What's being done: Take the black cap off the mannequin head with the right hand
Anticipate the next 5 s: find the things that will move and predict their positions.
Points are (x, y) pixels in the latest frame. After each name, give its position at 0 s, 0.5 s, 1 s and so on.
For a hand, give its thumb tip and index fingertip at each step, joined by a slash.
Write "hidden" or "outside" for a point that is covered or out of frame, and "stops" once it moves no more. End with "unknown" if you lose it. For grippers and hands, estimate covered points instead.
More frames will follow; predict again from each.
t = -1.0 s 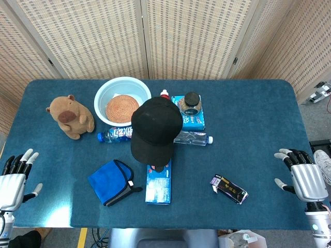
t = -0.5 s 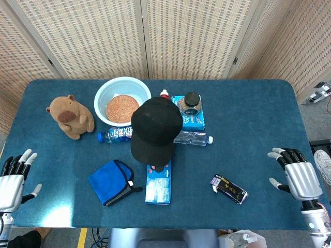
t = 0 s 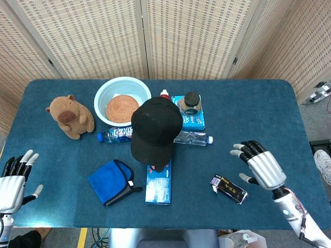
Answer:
black baseball cap: (156, 130) (156, 130) (156, 130) (156, 130) (156, 130) (155, 128) (157, 126) (155, 119) (145, 107) (147, 86) (189, 78)
right robot hand: (240, 175)/(231, 152) (198, 174)/(183, 156) (179, 169)/(164, 152) (173, 167)/(156, 150) (166, 165)/(150, 150) (160, 163)/(146, 151) (157, 154)/(149, 149) (155, 139)/(148, 135) (151, 118)/(144, 113) (160, 100)/(154, 93) (207, 92)/(202, 83)

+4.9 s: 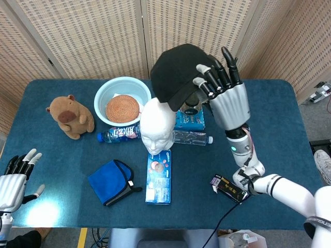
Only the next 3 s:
black baseball cap: (182, 74) (216, 95) (228, 109) (229, 119) (230, 127) (232, 131) (233, 134)
left robot hand: (43, 185)/(41, 154) (46, 187)/(44, 156) (49, 188)/(48, 156) (48, 189)/(47, 157) (50, 190)/(49, 159) (48, 191)/(47, 160) (46, 190)/(44, 158)
right robot hand: (200, 90)/(194, 81) (234, 102)/(231, 95) (242, 114)/(239, 108) (239, 125)/(237, 119) (234, 144)/(232, 135) (241, 157)/(235, 127) (258, 165)/(253, 133)

